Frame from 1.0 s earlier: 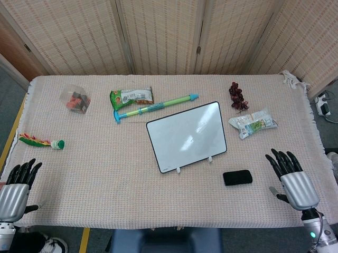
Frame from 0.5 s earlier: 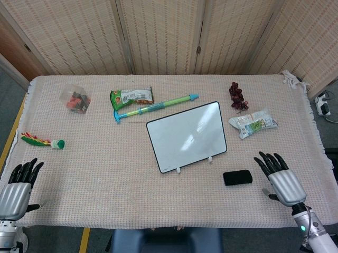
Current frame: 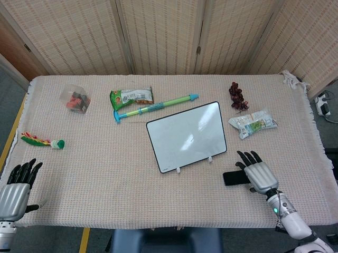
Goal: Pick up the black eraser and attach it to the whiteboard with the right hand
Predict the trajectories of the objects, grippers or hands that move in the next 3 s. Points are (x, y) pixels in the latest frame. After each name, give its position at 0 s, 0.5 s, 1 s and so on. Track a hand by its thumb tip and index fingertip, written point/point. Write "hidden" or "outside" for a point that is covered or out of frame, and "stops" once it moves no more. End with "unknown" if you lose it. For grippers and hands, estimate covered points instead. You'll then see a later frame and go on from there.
black eraser: (238, 178) (238, 178) (236, 172) (226, 151) (213, 132) (208, 130) (206, 129)
right robot hand: (250, 189)/(236, 164) (245, 188)/(234, 168) (243, 182)/(235, 163) (232, 163)/(225, 143) (220, 145)/(213, 124) (214, 143)/(206, 114) (223, 151)/(215, 116)

